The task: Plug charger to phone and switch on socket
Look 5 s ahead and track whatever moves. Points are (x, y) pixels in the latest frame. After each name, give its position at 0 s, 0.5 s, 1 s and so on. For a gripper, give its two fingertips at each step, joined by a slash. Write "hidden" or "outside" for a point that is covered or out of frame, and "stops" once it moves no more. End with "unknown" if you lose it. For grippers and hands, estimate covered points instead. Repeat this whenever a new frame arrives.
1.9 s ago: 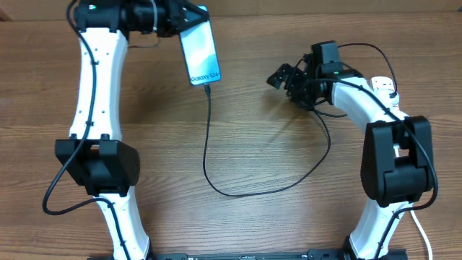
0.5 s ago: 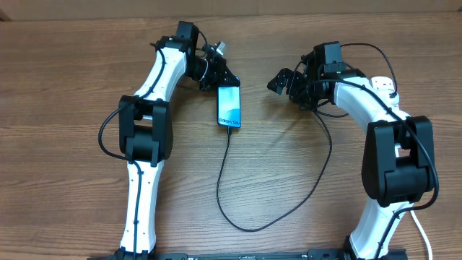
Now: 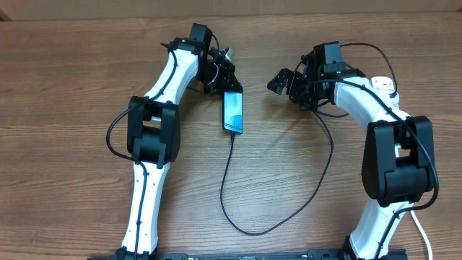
robot's left gripper: (240, 90)/(241, 90) (240, 91)/(240, 91) (239, 91)/(240, 91) (238, 92)/(241, 91) (238, 93)/(242, 91) (237, 94)/(243, 91) (236, 95)/(243, 92) (232, 97)/(244, 90) (225, 101)/(244, 92) (216, 105)/(238, 96) (206, 110)/(231, 101)

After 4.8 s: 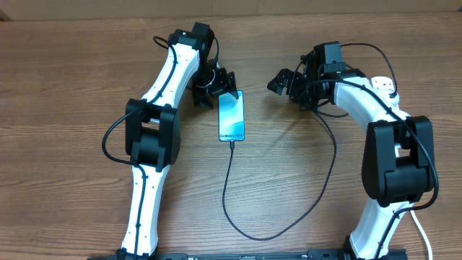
robot's left gripper: (213, 107)/(236, 97) (193, 110)/(220, 104) (179, 70)/(219, 67) stops
robot's right gripper: (270, 87)/(294, 98) (270, 87)/(294, 98) (270, 86)/(294, 97) (270, 86)/(294, 98) (291, 74)/(317, 87) (400, 56)/(426, 79) (414, 81)/(438, 97) (397, 93)/(416, 107) (382, 95)/(401, 107) (376, 93)/(396, 105) (374, 95)/(394, 107)

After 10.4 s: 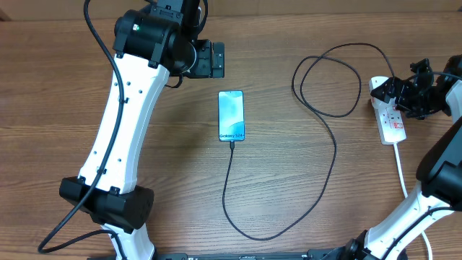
robot's right gripper: (373, 94)/(396, 105) (372, 93)/(395, 105) (372, 93)/(395, 106) (372, 94)/(394, 106) (371, 95)/(392, 108) (378, 96)/(398, 112) (406, 84)/(434, 101) (416, 77)/(448, 92) stops

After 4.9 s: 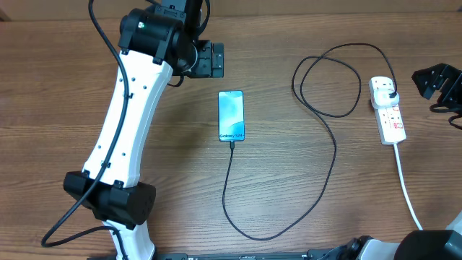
robot's left gripper: (176, 69)/(216, 67) (186, 57)/(224, 55) (172, 85)/(211, 88) (160, 110)/(200, 120) (145, 133)/(186, 143) (134, 145)/(173, 152) (119, 153)/(159, 153) (110, 155)/(150, 152) (110, 155)/(150, 152) (117, 154)/(157, 152) (117, 154)/(157, 153)

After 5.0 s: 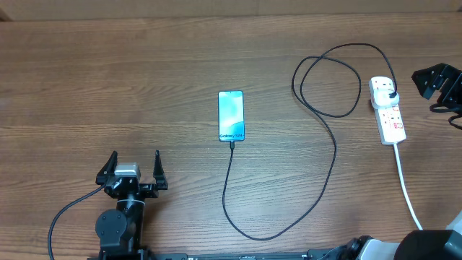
robot's right gripper: (416, 77)/(448, 92) (416, 77)/(448, 92) (416, 76)/(448, 92) (402, 70)/(436, 80) (355, 74)/(393, 65) (318, 116)/(355, 97) (305, 149)/(339, 128) (303, 161)/(337, 140) stops

